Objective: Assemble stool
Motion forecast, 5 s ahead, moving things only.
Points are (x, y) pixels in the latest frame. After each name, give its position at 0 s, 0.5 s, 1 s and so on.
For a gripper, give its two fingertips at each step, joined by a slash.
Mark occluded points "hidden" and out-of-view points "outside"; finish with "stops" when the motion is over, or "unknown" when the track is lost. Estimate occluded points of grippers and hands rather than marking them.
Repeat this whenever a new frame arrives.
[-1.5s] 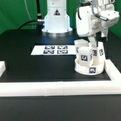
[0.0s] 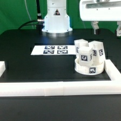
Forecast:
round white stool seat: (89, 66) (89, 66) (89, 66) (89, 66) (89, 66) (89, 66) (89, 66) (88, 67) (85, 68) stops
white stool leg: (97, 53) (97, 53) (97, 53) (97, 53) (97, 53) (97, 53) (97, 53) (95, 54) (93, 54) stops
white stool leg: (86, 57) (86, 57) (86, 57) (86, 57) (86, 57) (86, 57) (86, 57) (83, 58) (79, 58) stops
white stool leg: (82, 50) (82, 50) (82, 50) (82, 50) (82, 50) (82, 50) (82, 50) (81, 50) (80, 51) stops
gripper: (100, 34)/(117, 35) (95, 37)/(116, 36) (95, 37)/(114, 36) (96, 39)/(112, 37) (96, 41)/(107, 38) (93, 45)/(105, 41) (95, 44)/(101, 42) (98, 43)/(98, 43) (98, 43)/(98, 43) (93, 44)/(102, 43) (88, 45)/(105, 43)

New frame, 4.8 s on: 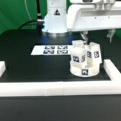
round white stool seat: (85, 68) (84, 68) (84, 68) (83, 69) (83, 68) (83, 68) (82, 68) (81, 67) (80, 66) (81, 66) (83, 65)
white stool leg: (79, 58) (78, 58) (78, 58) (77, 58) (76, 58) (75, 58) (74, 57) (73, 57) (71, 55) (70, 54) (72, 53)
white stool leg: (79, 51) (79, 51) (79, 51) (79, 51) (79, 51) (79, 51) (79, 51) (79, 50) (80, 50) (82, 49) (85, 49)
gripper: (89, 44)/(106, 43) (85, 48)/(102, 46) (88, 47)/(97, 46) (88, 47)/(98, 46) (88, 46)/(98, 47) (90, 46)/(99, 47) (92, 45)/(98, 47) (93, 45)/(96, 47) (93, 46)/(91, 48) (94, 45)/(90, 47) (96, 45)/(90, 47)

